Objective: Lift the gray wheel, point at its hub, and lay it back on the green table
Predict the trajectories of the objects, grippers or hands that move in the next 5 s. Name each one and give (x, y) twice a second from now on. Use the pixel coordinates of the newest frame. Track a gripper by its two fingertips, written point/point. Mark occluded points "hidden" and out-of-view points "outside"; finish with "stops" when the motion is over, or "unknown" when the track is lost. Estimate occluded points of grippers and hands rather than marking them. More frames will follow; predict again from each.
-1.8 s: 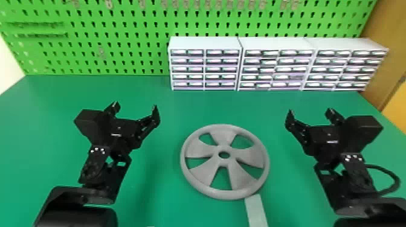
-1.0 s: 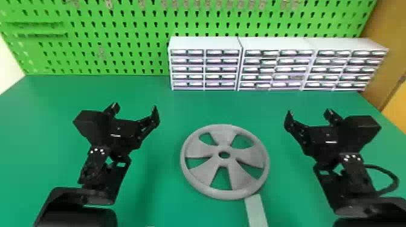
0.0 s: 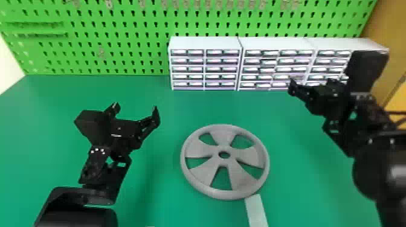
robot's left gripper: (122, 103)/(157, 106) (123, 104)/(158, 107) (124, 103)/(159, 106) (125, 104)/(160, 107) (126, 106)/(161, 109) (127, 105)/(162, 108) stops
robot's right gripper: (293, 78)/(327, 78) (284, 62)/(315, 62) (274, 73)/(303, 73) (271, 91)/(299, 90) (268, 105)/(294, 103) (258, 113)/(280, 108) (257, 126)/(279, 121) (254, 138)/(275, 132) (252, 142)/(271, 138) (260, 143)/(263, 142) (258, 143)/(260, 143)

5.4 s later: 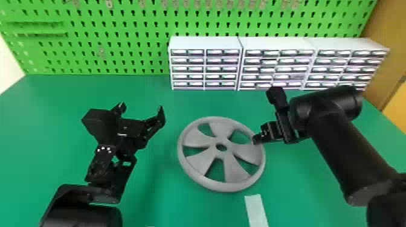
gray five-spoke wheel: (221, 152) (219, 133) (218, 106) (227, 84) (235, 73) (246, 73) (257, 74) (264, 75) (260, 75) (251, 73) (242, 71)
robot's left gripper: (128, 103)/(162, 106) (128, 104)/(162, 107) (128, 104)/(162, 108) (128, 105)/(163, 108) (128, 106)/(163, 109) (128, 106)/(162, 109) (134, 110)/(168, 113) (142, 112)/(176, 115) (163, 109)/(178, 112) (175, 101)/(175, 101) (181, 96)/(182, 96)
robot's right gripper: (254, 141)/(256, 141) (253, 124)/(255, 124) (254, 103)/(257, 103) (267, 85)/(269, 85) (280, 74)/(283, 75) (298, 77)/(301, 77) (310, 78)/(314, 79) (318, 78)/(322, 78) (318, 79)/(322, 80) (307, 76)/(311, 76) (294, 70)/(297, 70)

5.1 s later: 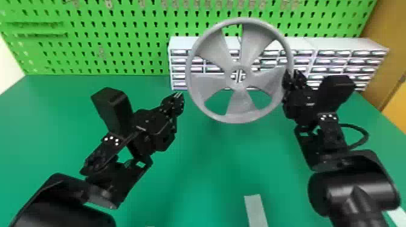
gray five-spoke wheel: (240, 71) (226, 71) (214, 73) (207, 76) (205, 76) (205, 76) (206, 75) (206, 76) (206, 76) (211, 74) (218, 72)
robot's left gripper: (185, 95)/(185, 95) (209, 89)/(209, 89) (220, 90)/(220, 90) (217, 81)/(218, 81) (215, 82)/(215, 82) (213, 82)/(213, 82) (210, 81)/(211, 81) (209, 82)/(210, 82) (208, 82)/(209, 82) (208, 80)/(209, 80) (193, 74)/(194, 74)
robot's right gripper: (290, 69)/(293, 69) (273, 68)/(276, 68) (263, 66)/(267, 66) (257, 70)/(260, 70) (255, 69)/(259, 69) (256, 69)/(259, 68) (257, 69)/(260, 69) (257, 69)/(260, 69) (257, 69)/(260, 68) (260, 68)/(263, 68) (269, 67)/(272, 67)

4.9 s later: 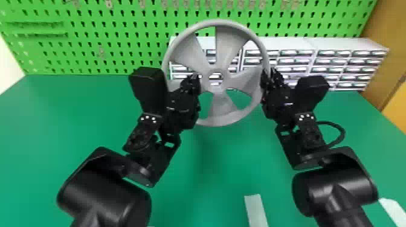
gray five-spoke wheel: (216, 73) (223, 71) (225, 72) (224, 71) (224, 76) (227, 95) (230, 118) (228, 128) (225, 143) (221, 160) (219, 166)
robot's left gripper: (199, 76)/(199, 76) (176, 79)/(177, 79) (155, 89)/(156, 89) (153, 88)/(154, 88) (151, 87)/(152, 87) (153, 87)/(153, 87) (155, 87)/(155, 87) (156, 87)/(157, 87) (158, 87)/(158, 87) stops
robot's right gripper: (267, 68)/(270, 67) (274, 66)/(278, 66) (276, 69)/(279, 69) (275, 65)/(278, 65) (273, 72)/(276, 72) (275, 92)/(278, 93) (276, 110)/(279, 110) (272, 117)/(275, 117) (267, 130)/(270, 130) (261, 148)/(264, 148) (259, 155)/(262, 155)

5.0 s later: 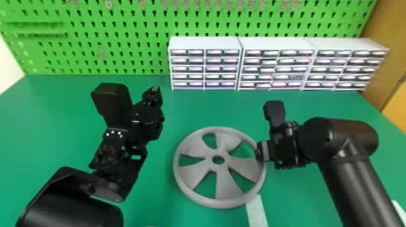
robot's left gripper: (160, 88)/(161, 88) (161, 88)/(162, 88) (161, 89)/(162, 89) (162, 89)/(162, 89) (162, 89)/(162, 89) (160, 90)/(160, 90) (154, 91)/(154, 91) (147, 94)/(147, 94) (139, 96)/(150, 96) (127, 99)/(161, 100) (123, 103)/(163, 104)
robot's right gripper: (259, 155)/(262, 155) (259, 159)/(261, 159) (252, 159)/(267, 159) (247, 158)/(276, 157) (249, 143)/(279, 144) (258, 104)/(290, 106) (269, 84)/(304, 85) (277, 88)/(315, 88) (280, 94)/(317, 95) stops

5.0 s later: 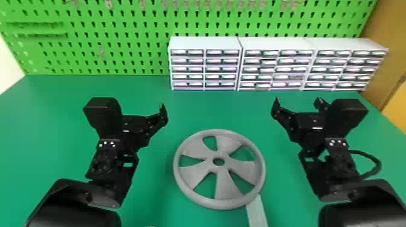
robot's left gripper: (123, 103)/(163, 104) (122, 104)/(162, 104) (112, 50)/(156, 52) outside outside outside stops
robot's right gripper: (279, 96)/(316, 97) (280, 96)/(317, 96) (290, 51)/(332, 51) outside outside outside stops

